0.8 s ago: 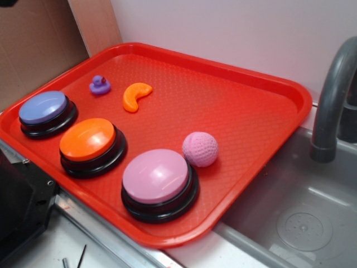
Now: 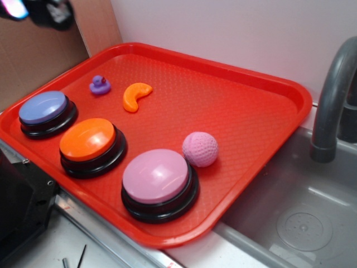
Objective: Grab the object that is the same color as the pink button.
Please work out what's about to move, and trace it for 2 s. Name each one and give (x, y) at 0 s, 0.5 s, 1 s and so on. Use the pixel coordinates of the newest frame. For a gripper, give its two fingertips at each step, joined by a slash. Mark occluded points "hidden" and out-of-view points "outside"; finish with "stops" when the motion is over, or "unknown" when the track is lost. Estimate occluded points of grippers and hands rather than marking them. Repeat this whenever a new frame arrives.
robot's right gripper: (29, 21)/(65, 27) (116, 66)/(158, 76) (161, 110)/(201, 126) (184, 145)/(224, 168) (194, 148)/(231, 167)

